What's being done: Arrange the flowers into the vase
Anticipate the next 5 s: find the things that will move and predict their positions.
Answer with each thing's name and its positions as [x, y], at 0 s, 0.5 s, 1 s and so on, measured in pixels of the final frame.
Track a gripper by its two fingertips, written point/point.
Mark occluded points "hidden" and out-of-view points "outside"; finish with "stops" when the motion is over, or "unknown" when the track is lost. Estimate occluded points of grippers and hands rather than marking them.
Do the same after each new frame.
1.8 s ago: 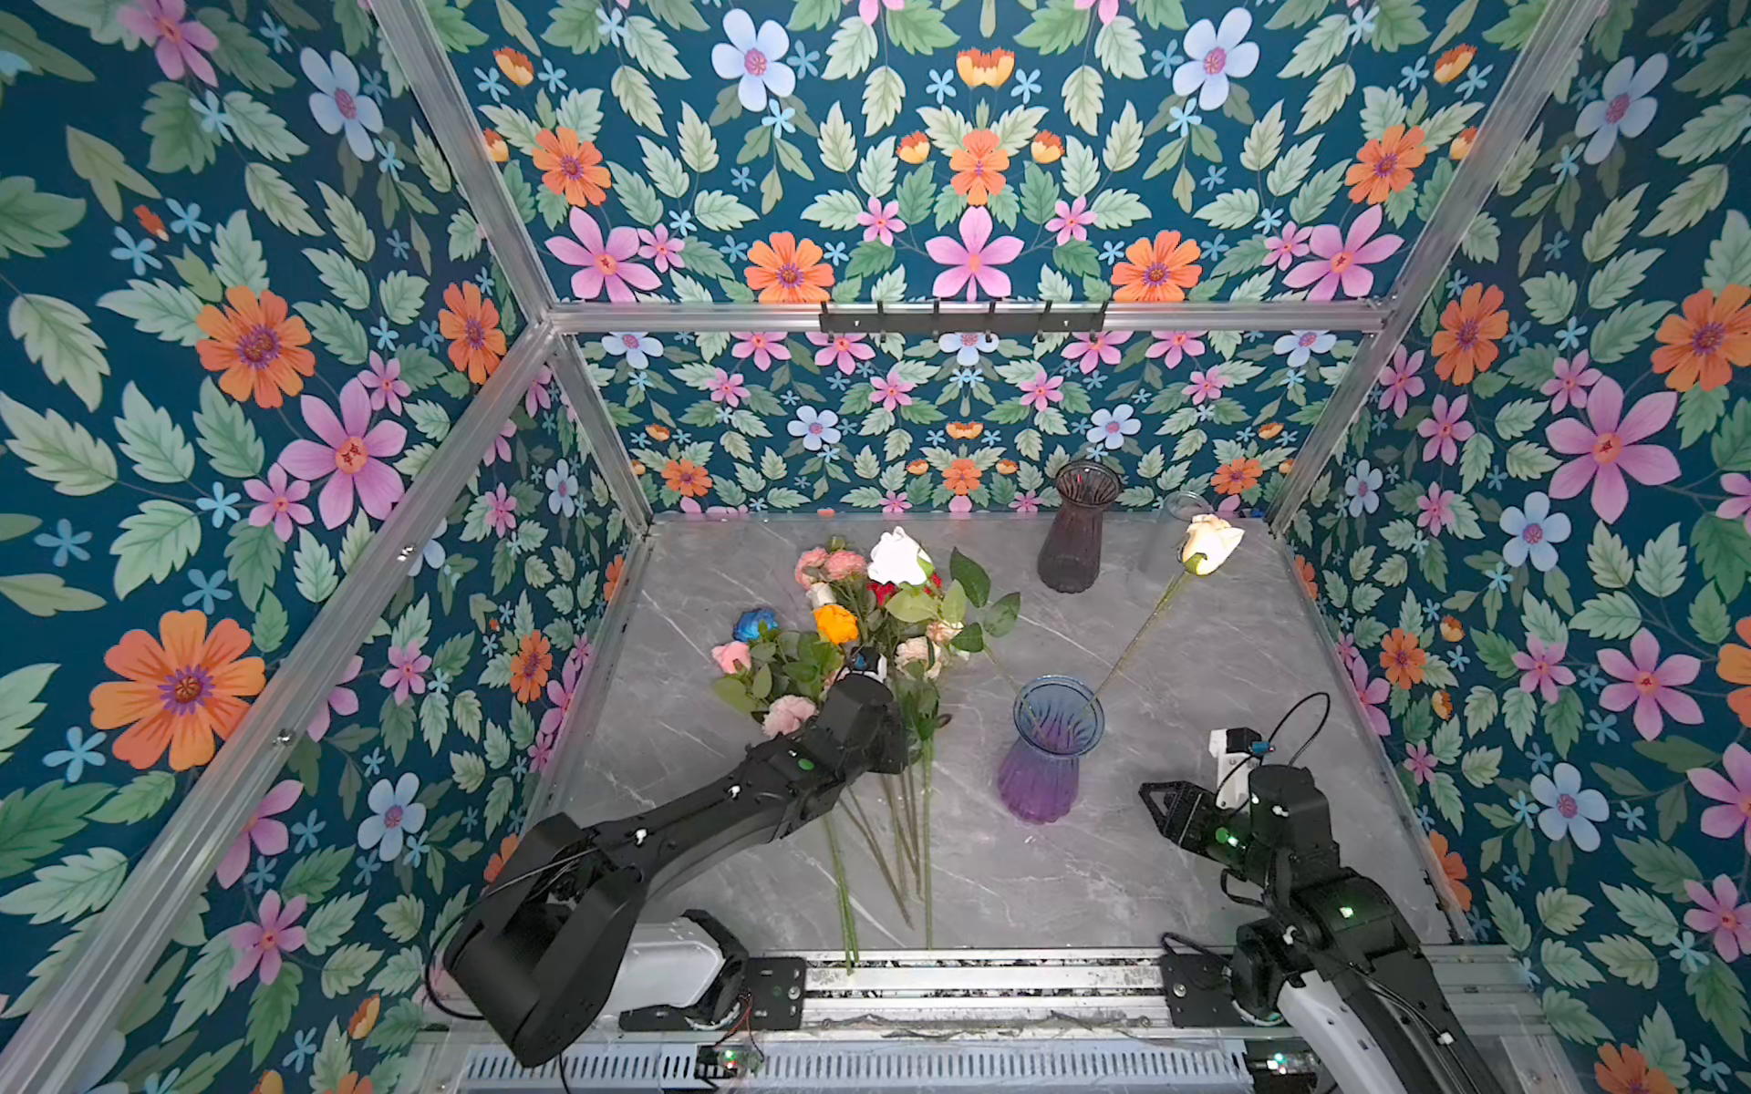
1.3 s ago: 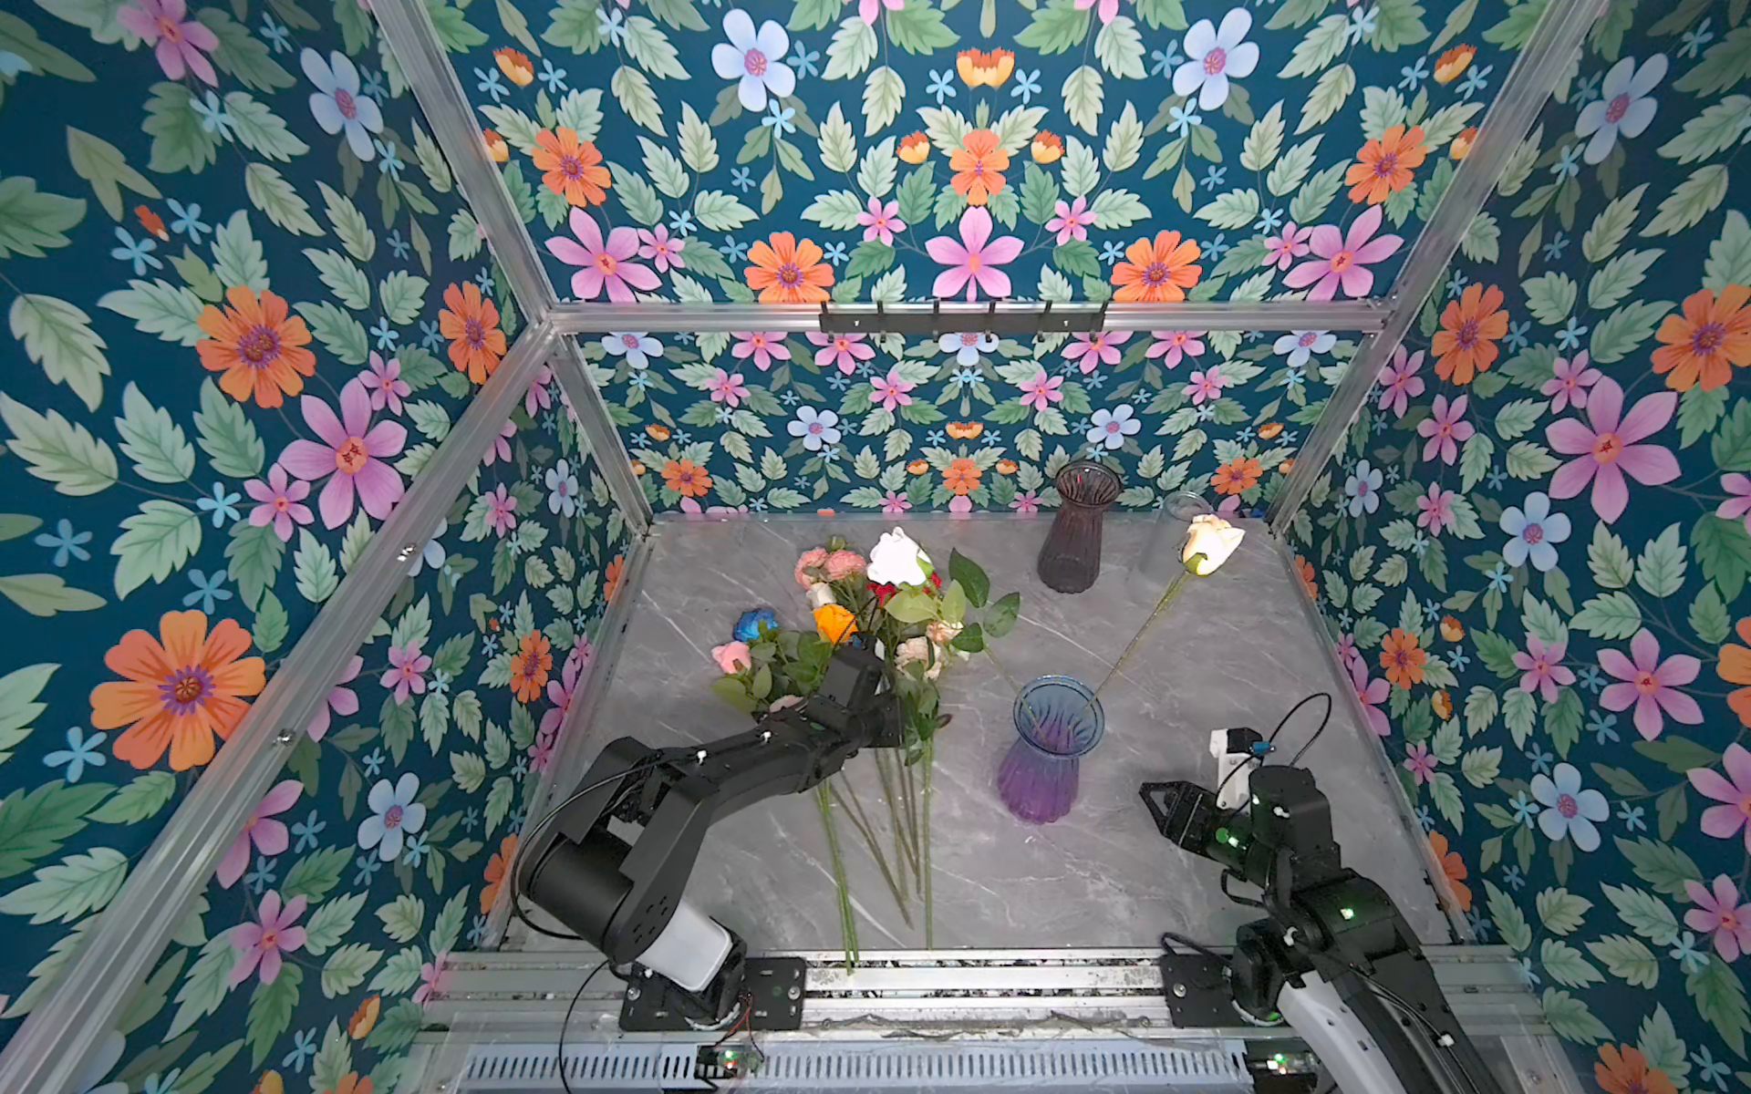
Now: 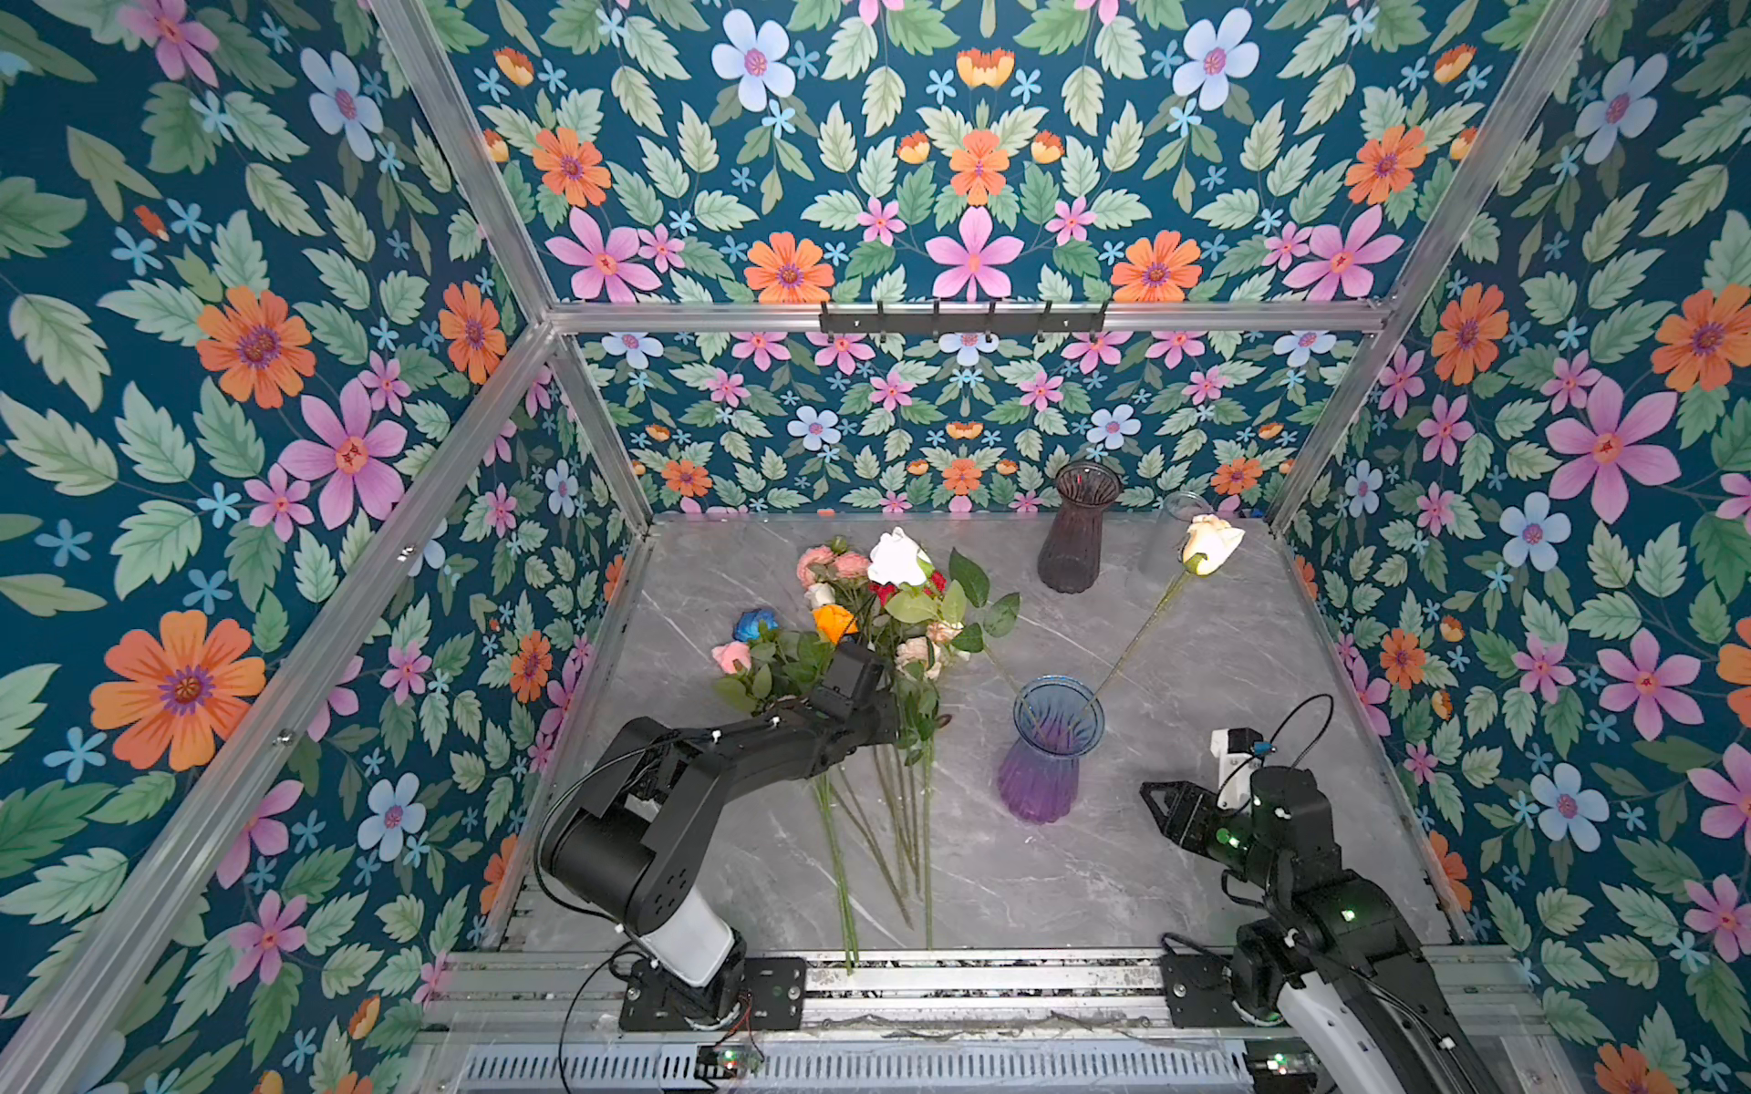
pink multi-bloom flower with bud: [856, 678] [856, 678] [857, 654] [859, 603] [777, 439] [804, 318] [1160, 363] [1181, 378] [1152, 389] [1110, 409] [1055, 459]
robot's left gripper: [877, 715]/[890, 714] [874, 717]/[887, 715] [878, 716]/[881, 716] [876, 654]/[879, 654] [819, 597]/[822, 597] [908, 562]/[909, 565] [1121, 601]/[1123, 605] [1149, 592]/[1152, 596] [1135, 581]/[1138, 584] [1096, 581]/[1099, 583] [1078, 602]/[1082, 604]

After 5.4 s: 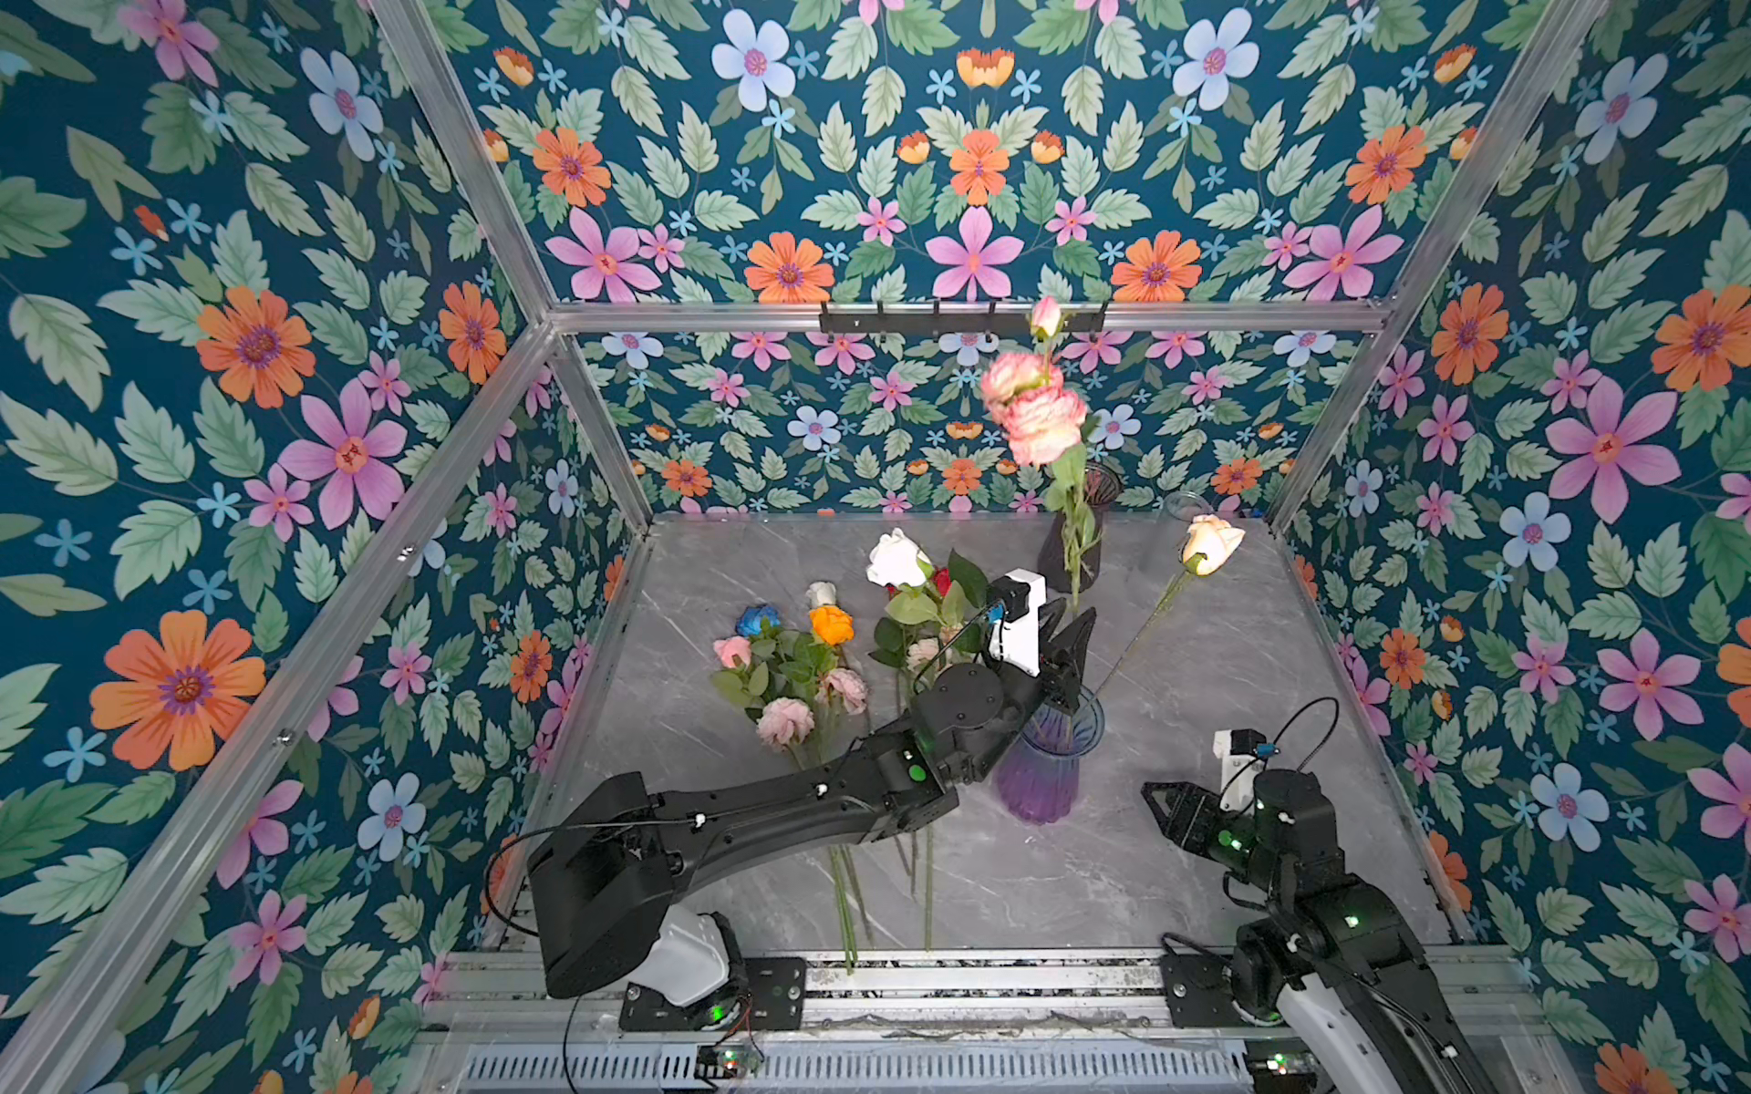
pink multi-bloom flower with bud: [1051, 503] [1037, 528] [1018, 533] stops
large leafy white rose: [960, 629] [958, 645] [958, 648] [958, 656] stops
robot's left gripper: [1066, 602]/[1094, 612] [1045, 592]/[1083, 607] [887, 648]/[925, 662] [834, 717]/[874, 723] [803, 755]/[837, 750] [818, 786]/[854, 775] [827, 740]/[860, 728] [860, 744]/[880, 741] [872, 748]/[894, 747] [877, 749]/[897, 749] [888, 750]/[890, 750]

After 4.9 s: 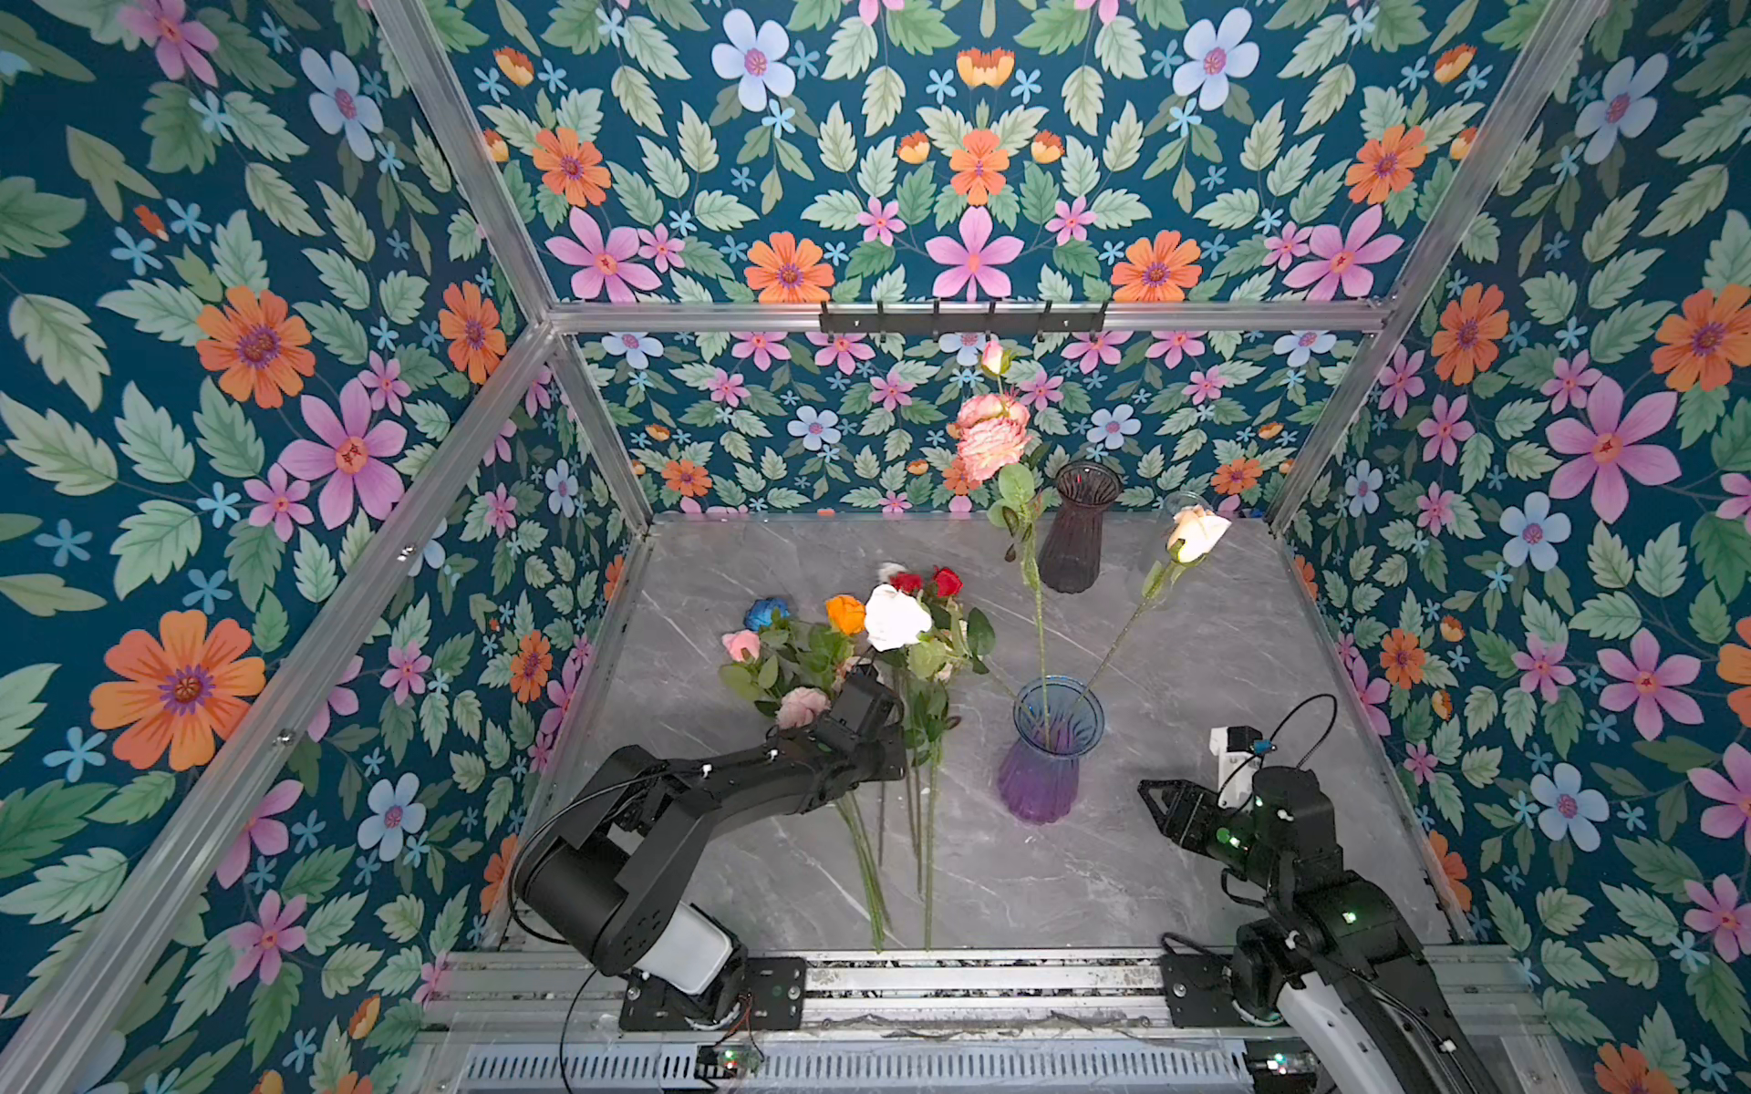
small white rose: [886, 706] [889, 678] [836, 580] [755, 468] [821, 394] [1101, 415] [1208, 459] [1173, 491] [1127, 513] [1074, 602] [1067, 611]
robot's left gripper: [889, 750]/[891, 750] [881, 730]/[883, 730] [868, 671]/[870, 671] [820, 624]/[822, 625] [895, 597]/[895, 599] [1090, 644]/[1091, 648] [1154, 658]/[1157, 661] [1111, 630]/[1114, 632] [1081, 643]/[1084, 645] [1055, 647]/[1088, 661] [1068, 649]/[1109, 670]

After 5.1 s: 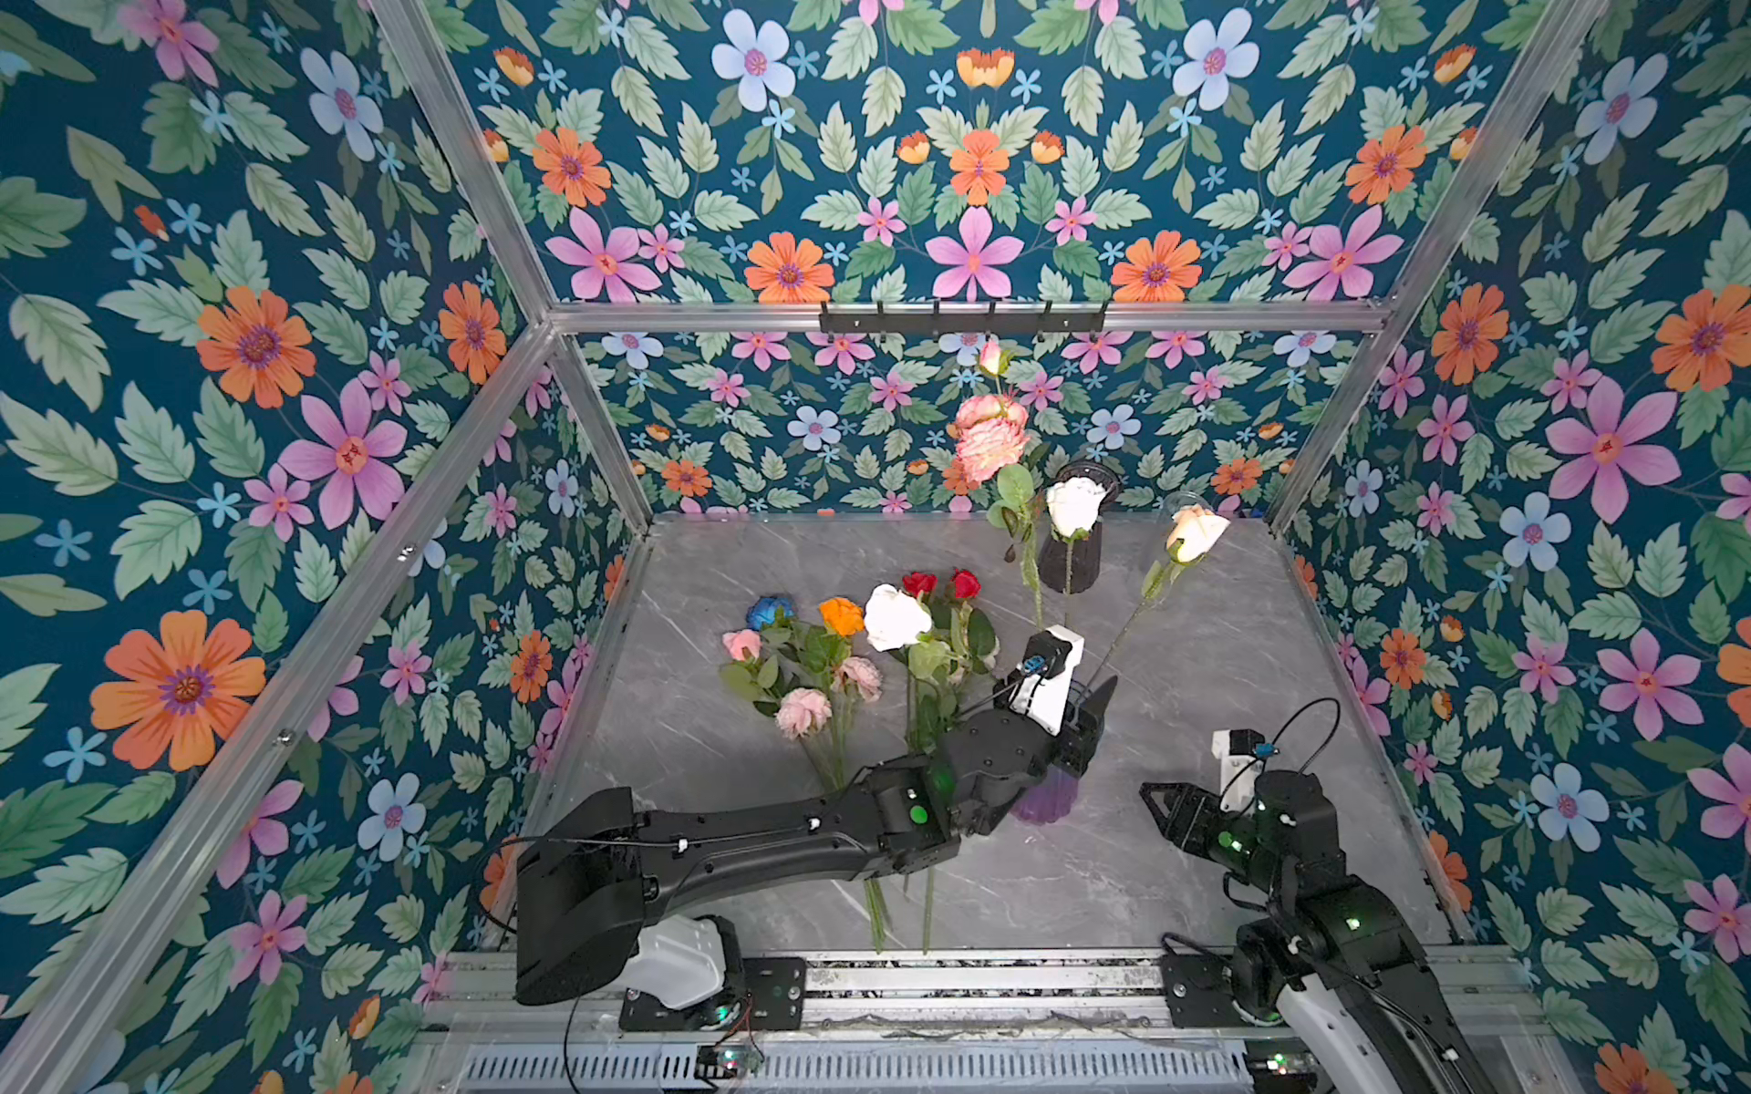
pink multi-bloom flower with bud: [1018, 533] [1018, 533] [1018, 533] [1019, 532] [1029, 523] [1051, 501] [1105, 476] [1174, 462] [1234, 440] stops
small white rose: [1067, 610] [1067, 607] [1067, 607] [1068, 606] [1074, 595] [1091, 572] [1141, 547] [1196, 531] [1256, 528] [1275, 514] [1273, 516]
cream rose: [1133, 626] [1133, 626] [1133, 626] [1133, 625] [1138, 613] [1155, 588] [1201, 561] [1256, 542] [1316, 544] [1324, 525] [1328, 531]
large leafy white rose: [958, 667] [958, 667] [958, 667] [960, 666] [973, 654] [1001, 625] [1053, 577] [1105, 547] [1165, 542] [1185, 520] [1183, 526]
blue-purple glass vase: [1048, 749] [1048, 749] [1048, 749] [1049, 748] [1059, 736] [1078, 711] [1122, 684] [1171, 662] [1215, 651] [1229, 637] [1227, 639]
robot's left gripper: [1077, 661]/[1117, 684] [1012, 787]/[1076, 844] [977, 763]/[1030, 823] [1006, 735]/[1056, 794] [1024, 715]/[1070, 764] [1050, 692]/[1095, 736] [1097, 666]/[1138, 707] [1144, 646]/[1184, 686] [1181, 633]/[1223, 673] [1197, 620]/[1238, 657] [1176, 639]/[1222, 681]

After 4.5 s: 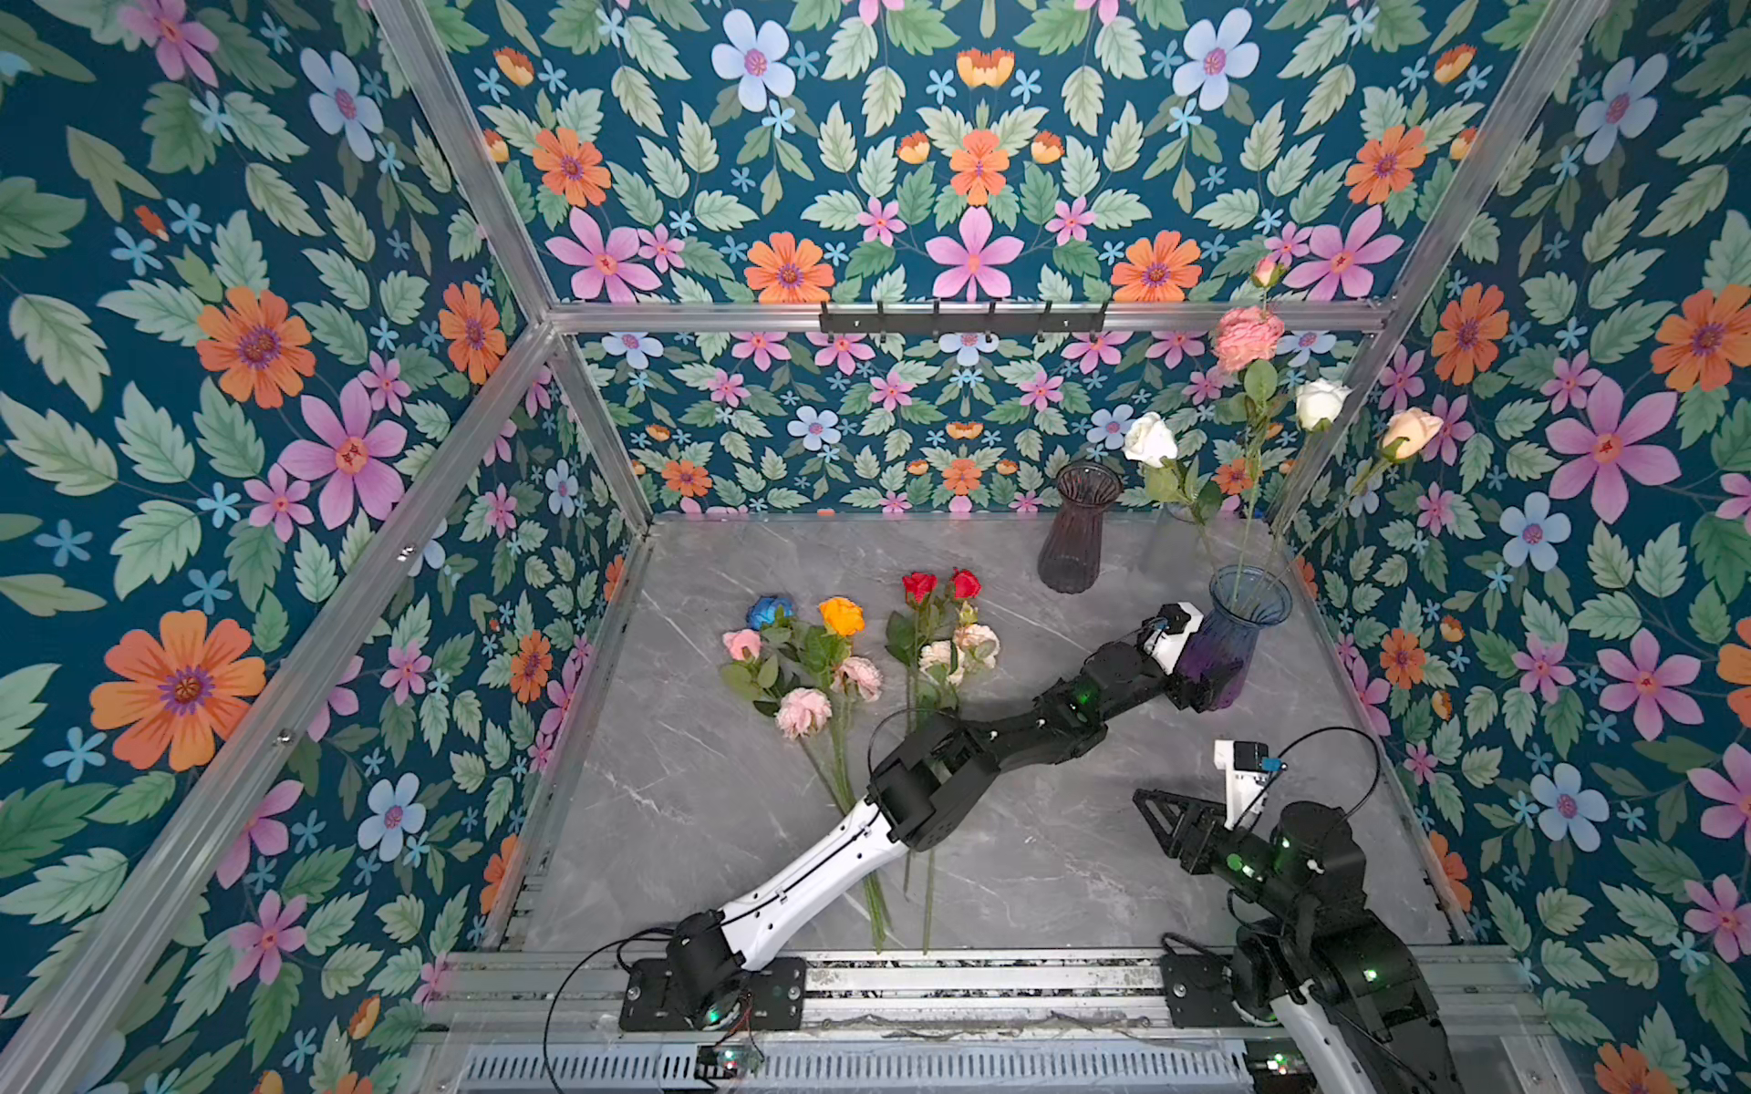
robot's left gripper: [1197, 620]/[1238, 657] [1176, 639]/[1222, 681] [1074, 586]/[1120, 618] [1020, 563]/[1071, 593] [1028, 486]/[1075, 489] [947, 607]/[992, 614] [858, 718]/[901, 732] [845, 741]/[885, 754] stops
robot's right gripper: [1136, 794]/[1154, 796] [1136, 794]/[1154, 796] [1137, 793]/[1156, 796] [1130, 796]/[1150, 801] [1135, 790]/[1154, 793] [1064, 742]/[1089, 743] [985, 560]/[1012, 559] [1039, 491]/[1069, 489] [1051, 508]/[1077, 501] [1043, 504]/[1066, 491] [1057, 475]/[1079, 459]

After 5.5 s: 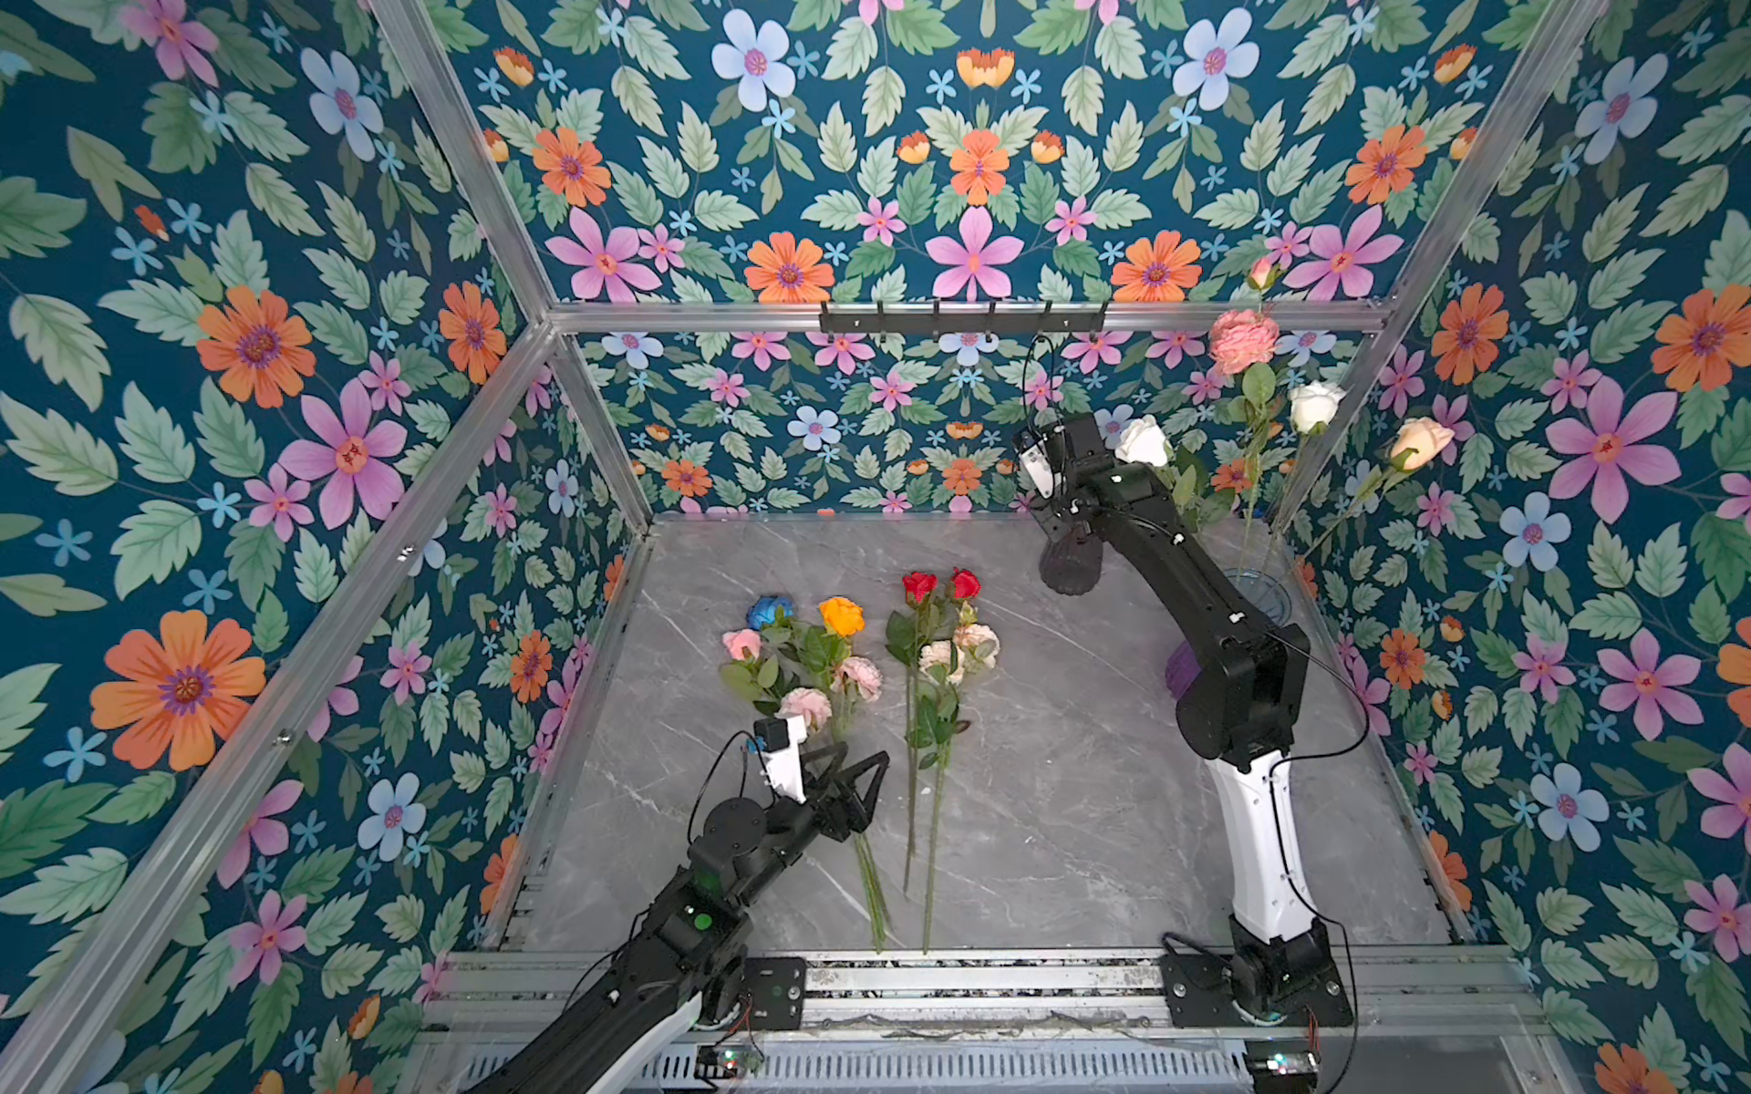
dark maroon glass vase: [1078, 531] [1081, 533] [1084, 533] [1053, 582] [1039, 702] [1025, 799] stops
robot's left gripper: [847, 747]/[887, 758] [847, 747]/[887, 758] [847, 747]/[886, 757] [847, 748]/[887, 757] [845, 745]/[884, 753] [847, 752]/[887, 759] [847, 755]/[887, 760] [844, 753]/[885, 757] [835, 779]/[878, 774] [843, 784]/[879, 781] [832, 802]/[867, 797]
robot's right gripper: [1057, 506]/[1078, 491] [1062, 505]/[1079, 493] [1074, 501]/[1075, 501] [1045, 548]/[1048, 545] [1034, 674]/[1037, 670] [1002, 805]/[1005, 800] [1009, 822]/[1012, 817] [994, 815]/[1035, 760] [1151, 751]/[1195, 758] [1095, 790]/[1130, 807] [1090, 769]/[1120, 783]

